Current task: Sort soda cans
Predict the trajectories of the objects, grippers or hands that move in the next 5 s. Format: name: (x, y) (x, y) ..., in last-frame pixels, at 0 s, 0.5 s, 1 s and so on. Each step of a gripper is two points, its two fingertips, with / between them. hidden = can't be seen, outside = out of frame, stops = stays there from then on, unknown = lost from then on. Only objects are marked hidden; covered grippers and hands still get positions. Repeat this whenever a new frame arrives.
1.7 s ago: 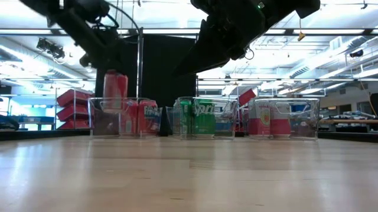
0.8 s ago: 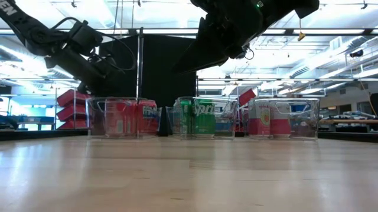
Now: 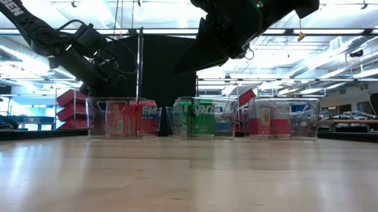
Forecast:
red Fanta can: hidden hidden hidden hidden hidden hidden hidden (298, 98) (243, 95) (193, 101) (182, 109)
robot's left gripper: (115, 101)/(128, 102) (123, 85)/(132, 82) (123, 47)/(115, 38) (111, 38)/(98, 29) (110, 42)/(94, 33) (110, 41)/(95, 32) (111, 40)/(96, 30) (108, 52)/(95, 43) (100, 56)/(96, 54) (97, 47)/(96, 47) (92, 47)/(92, 47)
robot's right gripper: (174, 73)/(174, 73) (175, 60)/(175, 60) (195, 64)/(195, 64) (322, 35)/(319, 47) outside outside outside outside (233, 76)/(240, 82) (192, 75)/(198, 80) (189, 98)/(193, 99)

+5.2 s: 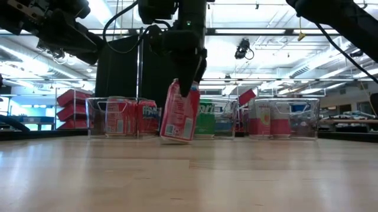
red Fanta can: (180, 111) (174, 112) (173, 112) (173, 112) (173, 112) (173, 112) (173, 112) (173, 112) (173, 112) (173, 112) (159, 103)
robot's left gripper: (93, 48)/(93, 48) (94, 48)/(93, 48) (96, 45)/(96, 44) (113, 46)/(113, 45) (137, 55)/(136, 54) (142, 64)/(137, 57) (158, 74)/(153, 64) (170, 82)/(169, 66) (174, 95)/(173, 80) (173, 103)/(171, 91) (165, 102)/(163, 92)
robot's right gripper: (185, 98)/(191, 100) (176, 99)/(183, 101) (189, 65)/(192, 66) (204, 70)/(205, 70) (227, 81)/(227, 81) (225, 74)/(225, 74) (224, 73)/(224, 73) (225, 76)/(225, 76) (227, 81)/(227, 81) stops

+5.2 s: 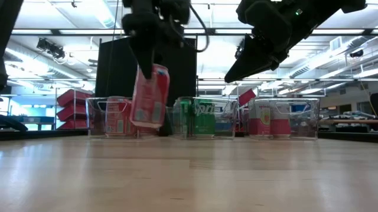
red Fanta can: (150, 97) (139, 69) (139, 94) (139, 112) (139, 115) stops
robot's left gripper: (153, 89)/(149, 80) (135, 62)/(141, 56) (135, 86)/(143, 82) (133, 103)/(142, 101) (134, 106)/(143, 105) (135, 107)/(143, 106) (133, 104)/(141, 104) (139, 96)/(146, 96) (159, 63)/(161, 60) (155, 27)/(152, 24) (144, 17)/(139, 13)
robot's right gripper: (227, 81)/(227, 81) (226, 80)/(226, 80) (225, 79)/(225, 79) (225, 79)/(225, 79) (224, 78)/(224, 78) (224, 77)/(224, 77) (224, 78)/(224, 78) (223, 77)/(224, 77) (217, 70)/(218, 74) (311, 13)/(309, 22) outside

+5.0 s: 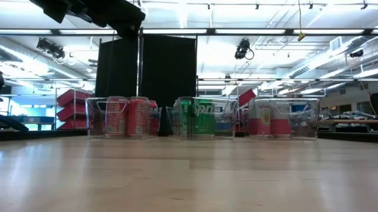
green Sprite can: hidden hidden hidden hidden (242, 91) (219, 95) (195, 98) (189, 116) (182, 118) stops
clear bin with green cans: (204, 118) (204, 118) (204, 118) (204, 118) (204, 118) (204, 118) (204, 118) (201, 118) (194, 118) stops
robot's left gripper: (144, 17)/(139, 13) (143, 15)/(138, 11) (143, 17)/(139, 11) (142, 25)/(141, 25) (131, 29)/(131, 29) (129, 36)/(129, 36) (133, 48)/(133, 48) (134, 53)/(134, 53) (132, 57)/(132, 57) (131, 58)/(131, 58) (126, 66)/(126, 66)
robot's right gripper: outside outside outside outside (237, 57)/(240, 70) (191, 37)/(198, 47) (188, 75)/(196, 80) (188, 101)/(195, 103) (180, 102)/(190, 104) (180, 77)/(187, 80) (219, 93)/(219, 93)

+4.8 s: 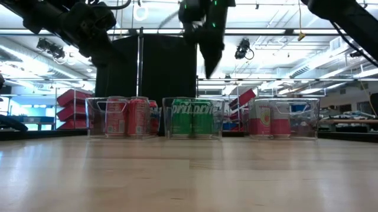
green Sprite can: (182, 118) (182, 118) (175, 118) (170, 118) stops
clear bin with green cans: (194, 118) (194, 118) (182, 118) (174, 117) stops
robot's left gripper: (129, 62)/(129, 62) (126, 66)/(126, 66) (127, 69)/(127, 69) (136, 70)/(136, 70) (138, 65)/(138, 65) (136, 64)/(136, 64) (138, 61)/(138, 61) (138, 61)/(138, 61) (137, 62)/(137, 62) (138, 62)/(138, 62) (136, 65)/(136, 65)
robot's right gripper: (205, 76)/(207, 77) (223, 107)/(223, 107) (210, 116)/(210, 116) (204, 112)/(204, 112) (238, 73)/(238, 73) (372, 30)/(373, 32) outside outside outside outside (312, 38)/(326, 44)

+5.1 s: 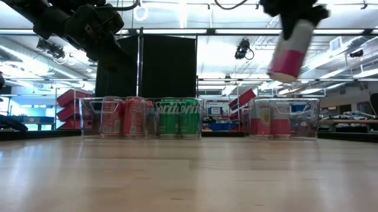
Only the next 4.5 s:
pink and white can: (291, 51) (284, 84) (281, 104) (282, 115) (283, 117) (285, 117) (287, 117) (284, 122) (282, 127) (285, 127)
robot's right gripper: (292, 39)/(305, 46) (280, 76)/(291, 75) (274, 98)/(283, 95) (277, 111)/(286, 106) (276, 117)/(289, 110) (276, 110)/(287, 104) (274, 111)/(285, 106) (279, 104)/(288, 101) (277, 109)/(278, 109) (279, 116)/(279, 116)

